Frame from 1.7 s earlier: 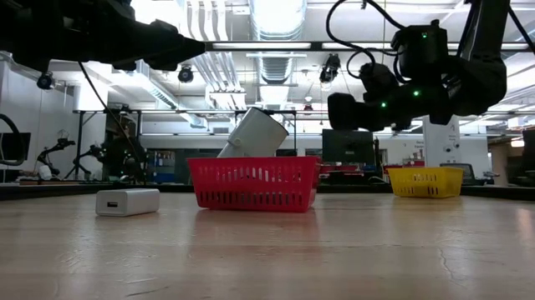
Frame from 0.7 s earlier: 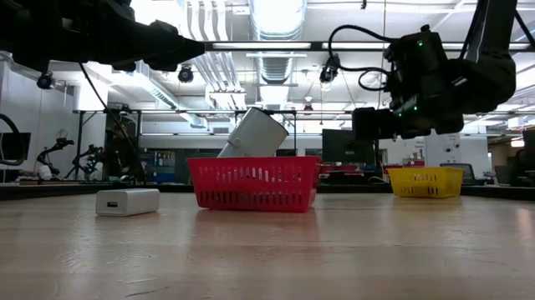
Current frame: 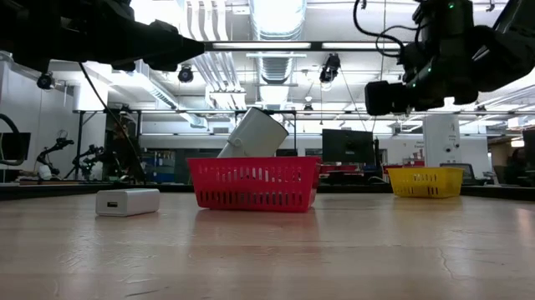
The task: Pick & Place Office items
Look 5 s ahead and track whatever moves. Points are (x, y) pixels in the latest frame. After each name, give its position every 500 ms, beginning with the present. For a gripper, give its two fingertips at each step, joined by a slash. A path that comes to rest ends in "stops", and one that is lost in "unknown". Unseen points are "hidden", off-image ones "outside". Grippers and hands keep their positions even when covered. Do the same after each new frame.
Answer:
yellow plastic basket: (425, 182) (425, 182) (432, 182) (458, 182) (451, 182) stops
small beige eraser: hidden hidden hidden hidden (431, 154) (446, 160) (454, 168) (454, 168) (453, 168) (453, 168) hidden
robot's left gripper: (204, 49)/(182, 43) (204, 49)/(181, 43) (204, 49)/(180, 42) (203, 50)/(179, 43) (203, 51)/(179, 44) (202, 55)/(177, 48) (200, 57)/(175, 50) stops
robot's right gripper: (396, 106)/(407, 105) (406, 114)/(418, 113) (412, 159)/(423, 159) (429, 175)/(440, 173) (420, 157)/(431, 156) (435, 164)/(446, 162) (442, 175)/(452, 173) (442, 175)/(452, 173) (441, 175)/(451, 173) (437, 175)/(454, 172) (425, 165)/(444, 161)

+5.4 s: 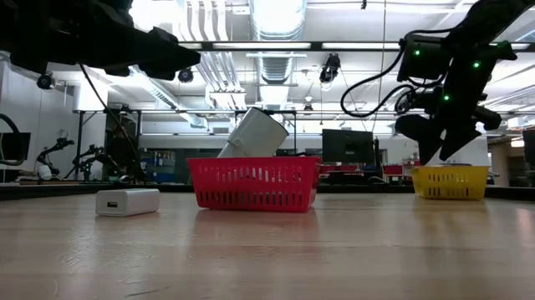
robot's left gripper: (200, 59)/(175, 51) (200, 59)/(175, 51) (198, 65)/(173, 58) (184, 112)/(163, 97) (166, 116)/(159, 99) (133, 139)/(137, 126) (133, 153)/(135, 137) (134, 146)/(145, 126) (131, 152)/(149, 132) (119, 175)/(137, 170) (126, 188)/(147, 187)
robot's right gripper: (423, 163)/(441, 160) (413, 154)/(427, 151) (407, 130)/(414, 131) (420, 120)/(424, 125) (429, 111)/(429, 115) (441, 108)/(437, 112) (451, 105)/(443, 110) (469, 101)/(455, 107) (488, 96)/(468, 104) (490, 97)/(469, 103) (494, 98)/(471, 104)

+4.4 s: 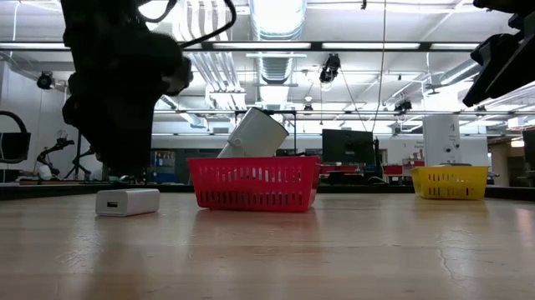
white USB charger: (128, 202) (128, 202) (128, 202) (128, 201) (128, 201) (124, 202) (128, 197) (163, 162) (198, 127) (223, 89) (239, 48)
robot's left gripper: (126, 173)/(145, 165) (129, 184)/(150, 181) (122, 193)/(142, 193) (113, 209)/(136, 209) (116, 209)/(127, 210) (114, 210)/(118, 211) (124, 205)/(124, 206) (142, 197)/(140, 198) (200, 149)/(200, 149) (223, 106)/(222, 99) (250, 63)/(246, 53)
robot's right gripper: (490, 96)/(469, 103) (494, 98)/(471, 104) (494, 97)/(471, 104) (494, 97)/(471, 104) (494, 97)/(471, 103) (494, 96)/(471, 103) (488, 93)/(466, 100) (480, 86)/(460, 94) (452, 65)/(437, 74) (430, 39)/(416, 50) outside/(415, 10)

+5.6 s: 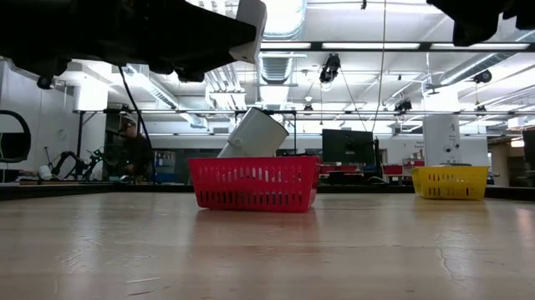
white USB charger: (248, 29) (257, 27) (310, 32) (344, 29) (369, 39) (380, 47) stops
robot's left gripper: (258, 47)/(254, 37) (264, 44)/(261, 34) (313, 48)/(313, 38) (349, 42)/(351, 32) (371, 43)/(374, 34) (386, 57)/(390, 49) stops
robot's right gripper: outside outside outside/(420, 4) (409, 8)/(395, 25) (398, 16)/(387, 31) (398, 27)/(387, 41) (389, 40)/(381, 52) (385, 43)/(379, 54) (382, 40)/(376, 51) (378, 40)/(372, 51) (377, 43)/(373, 51)

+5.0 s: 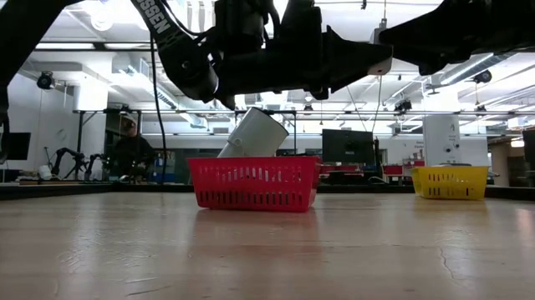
white USB charger: (380, 51) (380, 51) (380, 51) (380, 52) (379, 54) (378, 58) (391, 72) (404, 86) (411, 99) (415, 133) (438, 164)
yellow plastic basket: (451, 182) (451, 182) (451, 182) (451, 182) (451, 182) (451, 182) (451, 182) (451, 182) (451, 182) (451, 182) (467, 182)
robot's left gripper: (387, 58)/(391, 50) (387, 57)/(391, 49) (387, 57)/(391, 49) (387, 60)/(392, 51) (387, 87)/(397, 58) (386, 94)/(394, 67) (380, 92)/(383, 61) (341, 65)/(327, 29) (288, 40)/(261, 0) stops
robot's right gripper: (377, 43)/(373, 51) (377, 42)/(373, 50) (377, 42)/(373, 50) (377, 43)/(373, 51) (377, 43)/(373, 51) (375, 46)/(372, 53) (376, 67)/(381, 71) (399, 81)/(410, 81) (402, 101)/(414, 100) (396, 124)/(408, 123) (429, 162)/(443, 162)

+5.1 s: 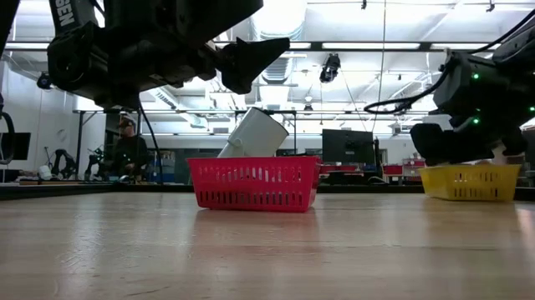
robot's left gripper: (289, 42)/(262, 1) (289, 42)/(263, 2) (289, 42)/(263, 2) (289, 43)/(263, 3) (289, 44)/(263, 5) (290, 49)/(263, 12) (312, 67)/(287, 35) (311, 74)/(288, 45) (310, 75)/(288, 48) (310, 80)/(289, 57) (310, 81)/(290, 59)
robot's right gripper: (429, 163)/(442, 163) (429, 164)/(442, 163) (429, 163)/(442, 163) (426, 164)/(445, 164) (408, 150)/(433, 149) (383, 114)/(404, 112) (386, 75)/(396, 75) (447, 63)/(434, 76) outside/(514, 102) outside outside

